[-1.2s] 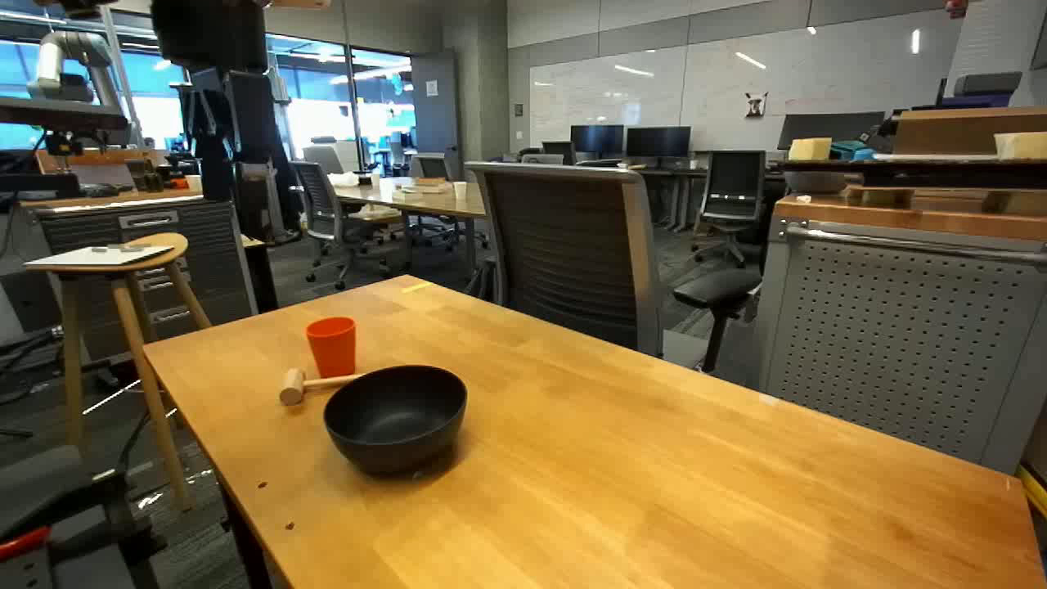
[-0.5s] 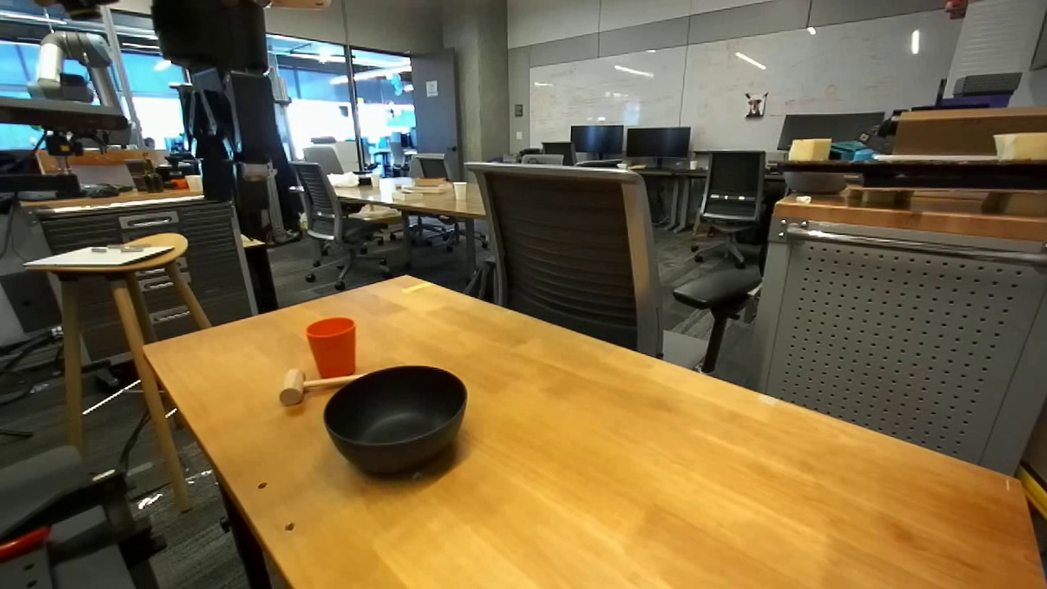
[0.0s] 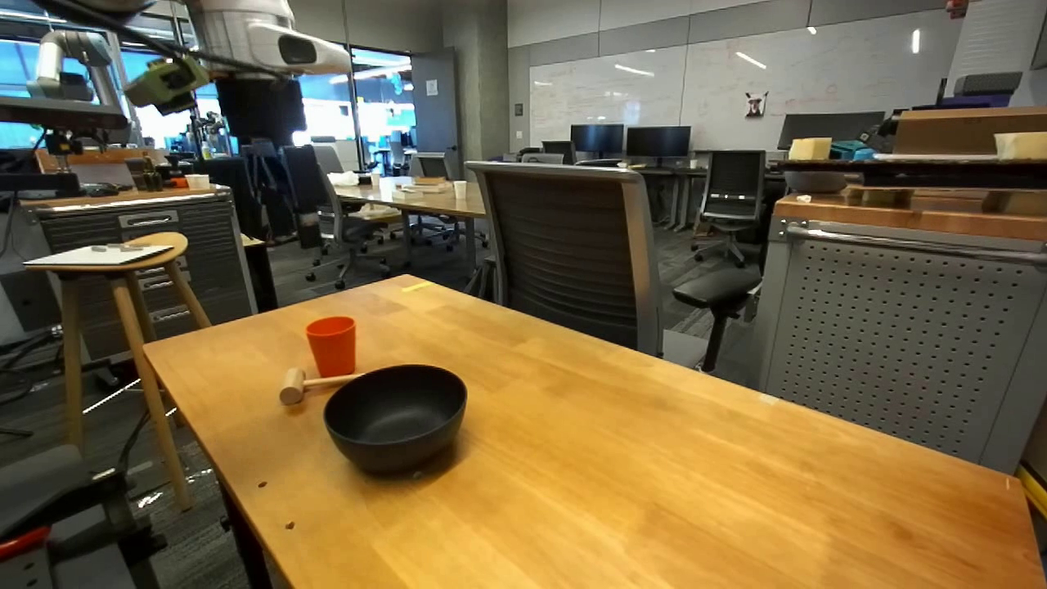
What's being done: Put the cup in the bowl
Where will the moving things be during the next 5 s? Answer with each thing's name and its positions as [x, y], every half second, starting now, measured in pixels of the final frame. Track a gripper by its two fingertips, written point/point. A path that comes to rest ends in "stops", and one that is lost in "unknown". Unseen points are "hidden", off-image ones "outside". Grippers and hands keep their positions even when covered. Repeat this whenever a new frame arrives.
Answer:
orange cup: [332, 347] [332, 347] [334, 347] [342, 348] [350, 353] [359, 358] [366, 367] [370, 387] [373, 404] stops
gripper: [313, 246]/[284, 237] [323, 306]/[296, 293] [361, 337]/[335, 327] [355, 368]/[344, 362] [316, 356]/[315, 355] [401, 310]/[400, 310] [361, 408]/[360, 406] [373, 436]/[372, 433] [403, 426]/[391, 410] [406, 361]/[375, 346] [364, 241]/[326, 235]

